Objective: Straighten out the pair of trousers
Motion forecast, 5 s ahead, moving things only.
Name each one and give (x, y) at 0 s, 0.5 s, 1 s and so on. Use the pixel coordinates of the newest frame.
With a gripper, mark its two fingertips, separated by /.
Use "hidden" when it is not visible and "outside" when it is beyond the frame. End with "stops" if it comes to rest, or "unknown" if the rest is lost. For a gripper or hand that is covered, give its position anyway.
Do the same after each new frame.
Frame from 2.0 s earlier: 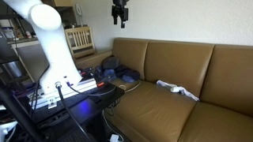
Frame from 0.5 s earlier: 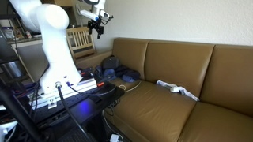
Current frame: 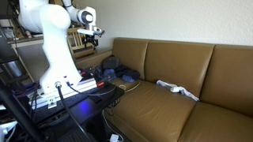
gripper: (95, 50)/(87, 48) (97, 51)/(89, 50) (90, 55)/(82, 54) (91, 57)/(83, 57) (95, 59)/(88, 59) (97, 62)/(90, 62) (99, 64)/(93, 65) (100, 67)/(93, 68) (101, 70)/(95, 70) (101, 70)/(99, 70) (100, 61)/(100, 61)

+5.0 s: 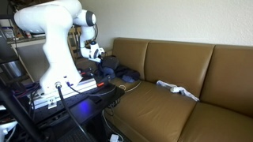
blue jeans: (108, 72) (109, 67) (111, 61) (118, 60) (125, 58) (131, 63) (128, 73) (123, 77) (123, 78) (133, 85) (134, 86)
gripper: (100, 61)/(100, 61) (108, 43)/(108, 43) (125, 28)/(125, 28) (142, 20)/(142, 20) (156, 27)/(156, 27) (161, 41)/(161, 41) (152, 61)/(153, 61) (141, 75)/(142, 75) (144, 78)/(144, 77) (158, 89)/(158, 89) (157, 91)/(157, 91)

